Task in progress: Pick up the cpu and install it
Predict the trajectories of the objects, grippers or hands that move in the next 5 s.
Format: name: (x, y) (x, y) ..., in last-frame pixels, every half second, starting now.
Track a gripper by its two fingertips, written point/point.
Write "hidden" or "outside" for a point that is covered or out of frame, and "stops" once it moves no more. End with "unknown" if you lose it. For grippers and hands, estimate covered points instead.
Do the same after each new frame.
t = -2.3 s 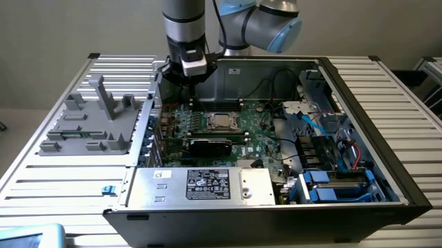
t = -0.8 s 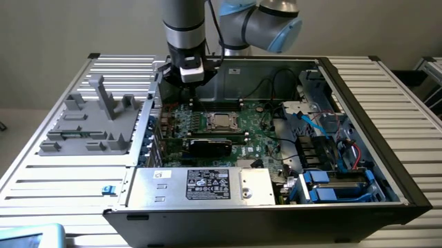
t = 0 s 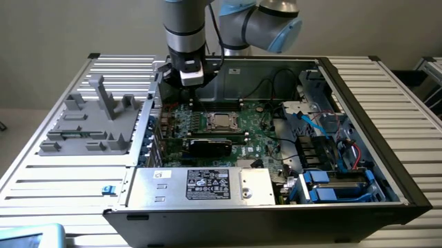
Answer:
metal CPU socket lever: (202, 105) (202, 105) (204, 104) (206, 103) (209, 102) (217, 103) stops
gripper: (192, 96)/(193, 96) (194, 96)/(194, 96) (198, 96)/(198, 96) (202, 95)/(202, 95) (206, 95)/(207, 95) (209, 95)/(209, 95) stops

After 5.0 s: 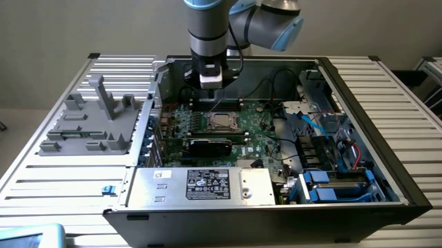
gripper: (211, 96)/(211, 96) (212, 98)/(212, 98) (211, 101)/(212, 101) (210, 102)/(210, 102) (209, 102)/(210, 102) stops

